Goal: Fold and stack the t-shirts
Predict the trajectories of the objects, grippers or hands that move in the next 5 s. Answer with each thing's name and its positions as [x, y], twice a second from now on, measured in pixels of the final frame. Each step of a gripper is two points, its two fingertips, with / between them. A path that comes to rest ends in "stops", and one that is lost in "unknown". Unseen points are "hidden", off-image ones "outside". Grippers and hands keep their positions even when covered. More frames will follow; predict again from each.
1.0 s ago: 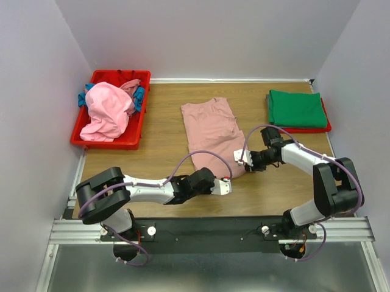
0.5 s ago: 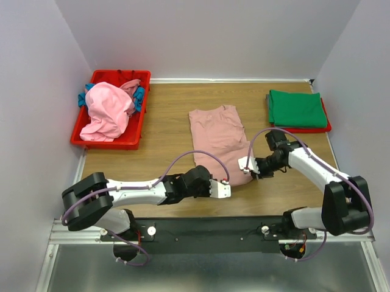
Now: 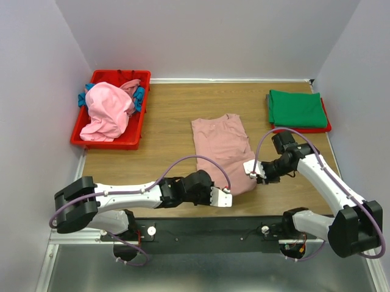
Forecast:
dusty pink t-shirt: [224, 153] [225, 158] [224, 151] [224, 148] [223, 146] [222, 143] [221, 142] [221, 142] [218, 146] [225, 139] [244, 124]
robot's left gripper: [213, 195]/[213, 195] [216, 194]/[216, 194] [208, 163]/[208, 163] [199, 142]/[199, 142] [197, 132]/[197, 132] [193, 113]/[198, 124] [165, 91]/[180, 97] [165, 130]/[179, 137] [162, 124]/[177, 132] stops
robot's right gripper: [257, 182]/[257, 182] [258, 178]/[258, 178] [249, 149]/[249, 149] [239, 130]/[239, 130] [235, 124]/[235, 124] [231, 124]/[240, 110] [233, 118]/[249, 113] [231, 129]/[244, 128] [229, 137]/[229, 137] [238, 121]/[238, 121] [255, 108]/[255, 108]

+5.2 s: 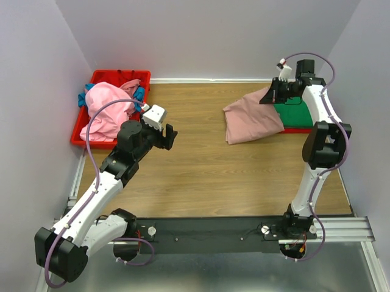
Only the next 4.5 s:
dusty pink t-shirt: [253, 117] [265, 107] [275, 99] [281, 95] [288, 94] [291, 98] [293, 102] [294, 105] stops
robot's right gripper: [260, 102]/[260, 102] [272, 89]/[272, 89] [280, 83]/[280, 83] [287, 78]/[287, 78] [294, 78]/[294, 78] [298, 80]/[298, 80] [305, 80]/[305, 80] [311, 91]/[311, 91] [316, 90]/[316, 90] [312, 92]/[324, 89]

